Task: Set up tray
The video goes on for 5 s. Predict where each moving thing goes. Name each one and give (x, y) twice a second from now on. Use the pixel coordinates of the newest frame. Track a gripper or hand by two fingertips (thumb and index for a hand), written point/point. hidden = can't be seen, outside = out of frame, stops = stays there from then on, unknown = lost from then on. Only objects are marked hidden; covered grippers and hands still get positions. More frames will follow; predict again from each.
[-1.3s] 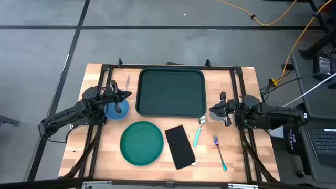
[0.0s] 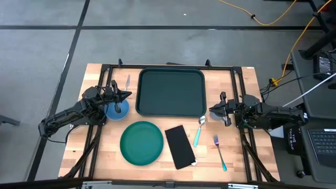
robot's left gripper: (132, 93)/(132, 93) (132, 93)/(132, 93) (132, 93)/(132, 93) (132, 93)/(132, 93) (132, 93)/(132, 93) (132, 93)/(132, 93) (132, 92)/(132, 92) (133, 89)/(133, 89) (139, 87)/(139, 87) (140, 93)/(140, 93) (151, 96)/(151, 96)
robot's right gripper: (209, 111)/(209, 109) (209, 111)/(209, 109) (209, 111)/(209, 109) (209, 111)/(209, 109) (209, 111)/(209, 109) (209, 111)/(209, 109) (209, 104)/(209, 103) (209, 99)/(209, 99) (203, 93)/(203, 93) (196, 96)/(196, 96) (206, 102)/(206, 102)

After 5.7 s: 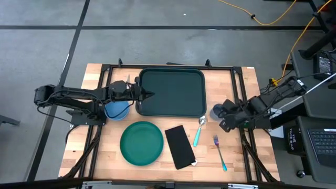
robot's right gripper: (224, 118)/(224, 117) (229, 121)/(229, 121) (228, 120)/(229, 119) (228, 120)/(231, 116) (226, 122)/(230, 117) (228, 123)/(232, 119) (226, 123)/(230, 119) (226, 122)/(230, 118) (225, 121)/(229, 117) (221, 123)/(226, 119) (222, 124)/(226, 121)

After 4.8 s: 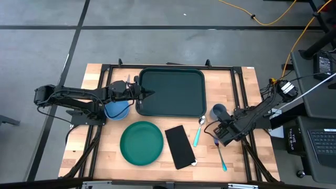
gray-blue mug: (218, 112) (216, 112) (216, 111) (215, 107) (206, 99) (195, 90) (190, 94) (185, 91) (177, 92) (171, 92) (170, 93)
robot's left gripper: (155, 92)/(155, 92) (155, 92)/(155, 92) (155, 92)/(155, 92) (155, 92)/(155, 92) (155, 92)/(155, 92) (160, 94)/(160, 94) (169, 95)/(169, 97) (170, 97)/(170, 103) (170, 95)/(170, 100) (167, 94)/(167, 100) (166, 94)/(165, 100)
robot's right gripper: (222, 124)/(227, 121) (222, 122)/(224, 121) (221, 122)/(223, 121) (221, 119)/(222, 118) (214, 110)/(216, 109) (203, 100)/(204, 98) (199, 101)/(200, 99) (195, 98)/(196, 96) (189, 98)/(189, 96) (184, 96)/(184, 94) (183, 96)/(183, 94)

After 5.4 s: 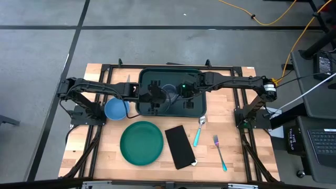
gray-blue mug: (169, 93) (167, 93) (165, 94) (162, 94) (159, 91) (157, 83) (155, 79) (154, 76) stops
robot's left gripper: (165, 95)/(164, 100) (165, 96)/(164, 100) (165, 100)/(165, 100) (161, 100)/(161, 100) (156, 96)/(156, 96) (154, 87)/(154, 87) (152, 83)/(152, 83) (151, 76)/(151, 76) stops

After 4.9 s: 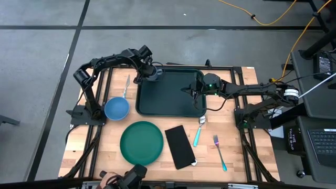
human hand: (121, 177)/(110, 172) (122, 179)/(112, 175) (123, 177)/(112, 177) (126, 178)/(117, 180) (130, 181)/(123, 185) outside outside outside outside outside outside
robot's left gripper: (149, 77)/(149, 77) (150, 76)/(150, 77) (152, 78)/(152, 79) (152, 75)/(151, 79) (153, 73)/(152, 78) (157, 78)/(156, 82) (159, 87)/(159, 87) (152, 89)/(152, 89) (151, 93)/(151, 93) (153, 114)/(153, 114) (155, 136)/(155, 136)
robot's right gripper: (181, 90)/(181, 89) (181, 90)/(181, 89) (181, 90)/(181, 89) (181, 90)/(181, 89) (181, 90)/(181, 89) (181, 90)/(181, 89) (181, 91)/(181, 90) (181, 91)/(181, 90) (180, 89)/(181, 89) (179, 98)/(179, 98) (179, 110)/(179, 110)

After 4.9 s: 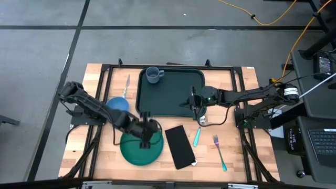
round green plate: (142, 143) (142, 143) (142, 143) (142, 143) (142, 143) (142, 143) (142, 143) (143, 142) (144, 141) (147, 143) (146, 135)
robot's left gripper: (155, 131)/(155, 131) (153, 152)/(153, 152) (148, 163)/(148, 163) (147, 163)/(147, 164) (148, 160)/(149, 164) (149, 161)/(150, 166) (149, 161)/(150, 166) (148, 160)/(149, 165) (147, 161)/(147, 161) (150, 162)/(150, 162) (148, 157)/(148, 157)
robot's right gripper: (179, 107)/(179, 106) (180, 117)/(180, 117) stops

